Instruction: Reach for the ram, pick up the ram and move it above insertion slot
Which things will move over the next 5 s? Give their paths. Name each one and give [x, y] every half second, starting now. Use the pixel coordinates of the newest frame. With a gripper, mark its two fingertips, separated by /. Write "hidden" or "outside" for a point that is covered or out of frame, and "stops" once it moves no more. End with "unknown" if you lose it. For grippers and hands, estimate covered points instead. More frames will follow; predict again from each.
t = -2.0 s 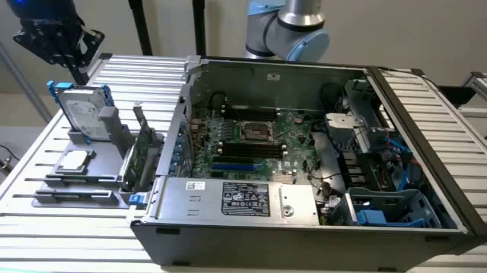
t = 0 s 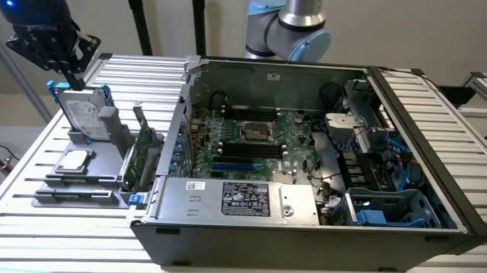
gripper: [82, 87]/[81, 87] [77, 95]/[76, 95] [71, 105]/[71, 105] [66, 116]/[66, 116] [61, 129]/[61, 129] [59, 134]/[59, 134] [59, 135]/[59, 135] stops

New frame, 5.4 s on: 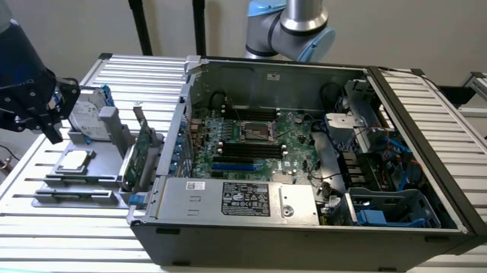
gripper: [59, 140]/[59, 140] [60, 141]/[59, 141] [60, 142]/[59, 142] [60, 143]/[59, 143] [60, 144]/[60, 144] [60, 145]/[60, 145] [60, 146]/[60, 146] stops

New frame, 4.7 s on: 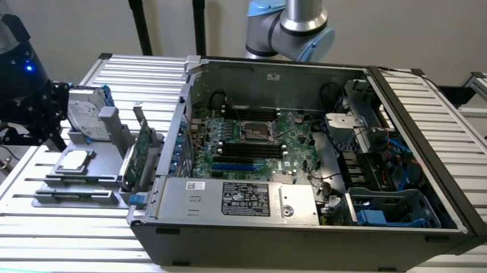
gripper: [61, 149]/[60, 149] [59, 149]/[59, 150] [61, 146]/[56, 153] [63, 148]/[55, 157] [63, 151]/[55, 161] [64, 155]/[56, 164] [64, 158]/[57, 168] [65, 161]/[58, 171] [67, 165]/[59, 175] [68, 168]/[61, 178] [70, 171]/[63, 181]

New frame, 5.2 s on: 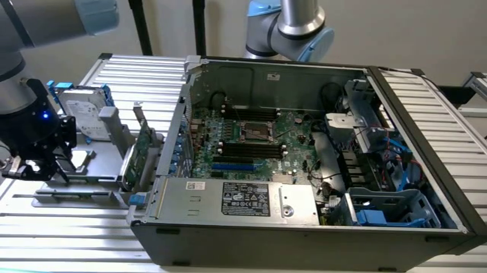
gripper: [70, 172]/[64, 182] [72, 176]/[65, 185] [73, 179]/[67, 189] [73, 182]/[67, 192] [73, 184]/[67, 194] [74, 187]/[68, 197] [77, 188]/[71, 198] [78, 190]/[73, 200] stops

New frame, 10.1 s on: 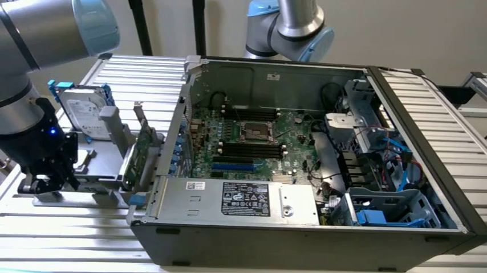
green RAM stick: [71, 187] [69, 182] [66, 176] [63, 170] [61, 162] [60, 154] [63, 146] [69, 137] [81, 127] [95, 119] [106, 114]
gripper: [73, 188]/[72, 190] [71, 185]/[70, 187] [69, 179]/[68, 181] [67, 171]/[66, 173] [66, 163]/[65, 164] [65, 153]/[65, 155] [70, 144]/[69, 146] [79, 135]/[78, 137] [90, 127]/[89, 128] [104, 119]/[103, 120] [118, 111]/[118, 113]

